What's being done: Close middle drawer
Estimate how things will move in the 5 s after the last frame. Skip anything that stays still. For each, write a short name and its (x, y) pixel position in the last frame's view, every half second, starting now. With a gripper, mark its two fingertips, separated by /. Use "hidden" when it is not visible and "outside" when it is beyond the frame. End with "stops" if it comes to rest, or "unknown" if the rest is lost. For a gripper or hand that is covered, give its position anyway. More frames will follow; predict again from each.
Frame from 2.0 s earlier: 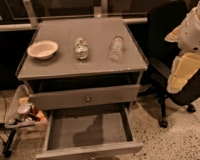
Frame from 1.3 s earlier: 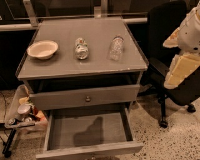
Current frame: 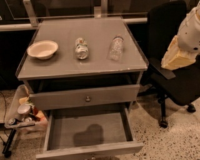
robot gripper: (162, 63)/(162, 67) (155, 81)/(156, 86) (143, 105)/(144, 110) (132, 131)/(133, 135) (130, 142)/(131, 146) (128, 147)/(129, 151) (124, 154)/(125, 158) (123, 156)/(124, 159) (122, 157)/(123, 159) (121, 155)/(123, 159) (121, 154)/(123, 159)

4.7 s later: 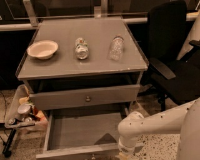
gray wooden drawer: (89, 134) (89, 134) (89, 134) (89, 132) (89, 130) (89, 128) (89, 128) (89, 128) (89, 128) (89, 127) (89, 125)
robot gripper: (121, 154)/(123, 158) (121, 154)/(122, 159) (120, 154)/(122, 159) (121, 151)/(122, 159) (121, 147)/(121, 159) (122, 145)/(121, 159) (121, 148)/(122, 159) (121, 152)/(122, 157) (121, 149)/(122, 153) (121, 144)/(122, 147) (120, 141)/(122, 145)

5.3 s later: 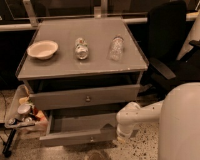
gray wooden drawer: (89, 123) (88, 120) (88, 118) (88, 118) (88, 117) (88, 114) stops
robot gripper: (120, 138)/(121, 141) (119, 136)/(120, 140) (117, 133)/(118, 137) (118, 133)/(119, 137) (119, 128)/(117, 142) (120, 123)/(115, 147) (119, 124)/(115, 145) (118, 128)/(117, 140) (117, 128)/(117, 136) (117, 127)/(117, 132) (116, 125)/(117, 128)

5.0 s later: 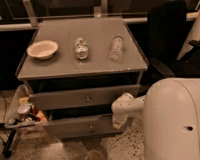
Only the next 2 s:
robot gripper: (116, 125)/(117, 128) (115, 123)/(116, 126) (115, 122)/(116, 124) (115, 121)/(116, 126) (116, 118)/(114, 130)

